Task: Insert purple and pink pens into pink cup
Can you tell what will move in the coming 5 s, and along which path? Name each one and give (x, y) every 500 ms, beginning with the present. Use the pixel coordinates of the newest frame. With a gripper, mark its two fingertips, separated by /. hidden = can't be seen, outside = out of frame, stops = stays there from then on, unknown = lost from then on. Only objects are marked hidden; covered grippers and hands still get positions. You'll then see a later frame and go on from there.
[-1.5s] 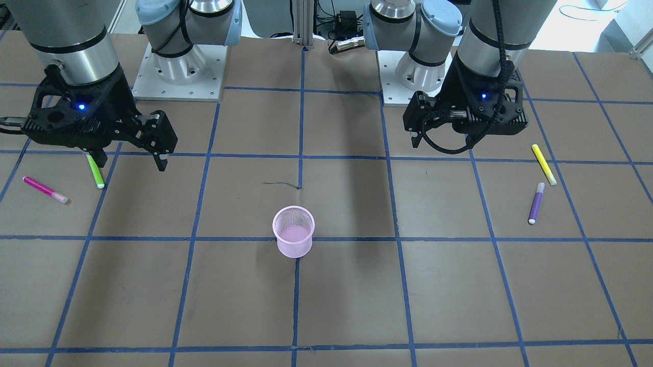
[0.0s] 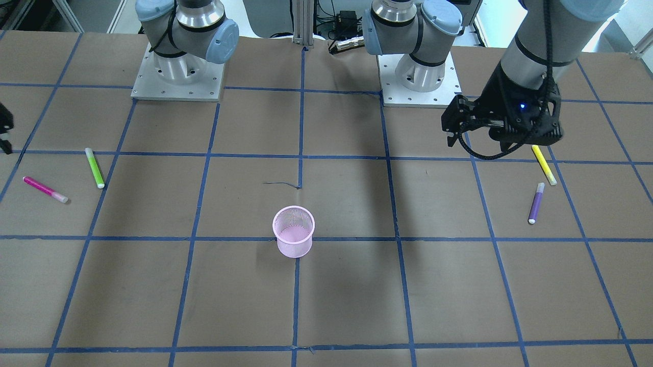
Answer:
pink pen: (46, 190) (46, 190) (46, 190) (46, 190) (46, 190) (46, 190) (47, 189) (38, 188) (56, 184) (113, 176) (170, 169)
robot's left gripper: (498, 148)/(450, 143) (535, 161)/(493, 153) (557, 187)/(520, 172) (561, 211)/(528, 192) (553, 224)/(523, 203) (545, 223)/(522, 207) (538, 221)/(523, 210) (533, 219)/(528, 215) (533, 222)/(528, 218) (530, 218)/(524, 214) (517, 213)/(510, 209)
robot's right gripper: (8, 152)/outside outside (17, 151)/outside (32, 174)/outside (38, 173)/(11, 197) (45, 171)/(22, 193) (44, 175)/(29, 190) (40, 180)/(35, 185) (2, 175)/outside (29, 165)/(21, 171) (140, 151)/(132, 156)

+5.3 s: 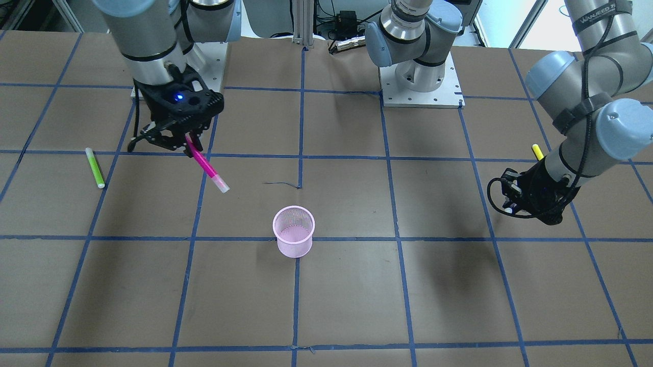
pink pen: (206, 164) (246, 185) (275, 203) (283, 218) (289, 227) stops
purple pen: (513, 198) (502, 195) (491, 193) (484, 192) (456, 194) (390, 202) (331, 210) (319, 221) (307, 229) (299, 223) (301, 225)
robot's left gripper: (511, 210)/(505, 206) (497, 206)/(491, 202) (488, 204)/(482, 200) (479, 203)/(473, 199) (470, 203)/(463, 198) (410, 207)/(403, 203) (335, 223)/(328, 219) (322, 244)/(313, 241) (310, 243)/(302, 240) (300, 235)/(292, 233) (303, 234)/(295, 231)
robot's right gripper: (198, 149)/(190, 154) (259, 169)/(252, 173) (268, 183)/(262, 187) (279, 194)/(271, 199) (291, 192)/(258, 210) (225, 177)/(171, 191) (182, 140)/(125, 148) (175, 137)/(118, 142) stops

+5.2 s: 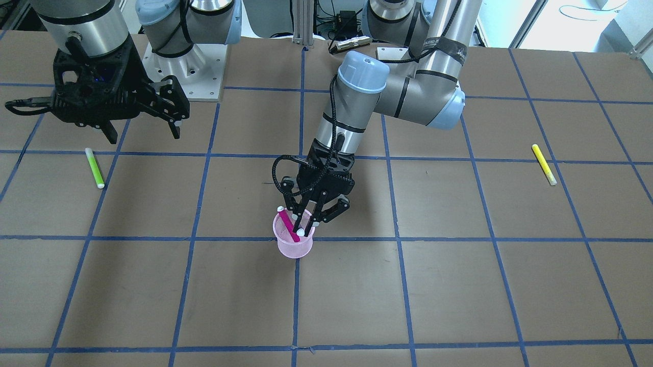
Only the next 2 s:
purple pen: (302, 225) (298, 229) (295, 233) stops
robot's left gripper: (304, 235)/(295, 231) (321, 235)/(285, 224) (350, 231)/(305, 219) (409, 186)/(364, 177) (468, 143)/(421, 141)

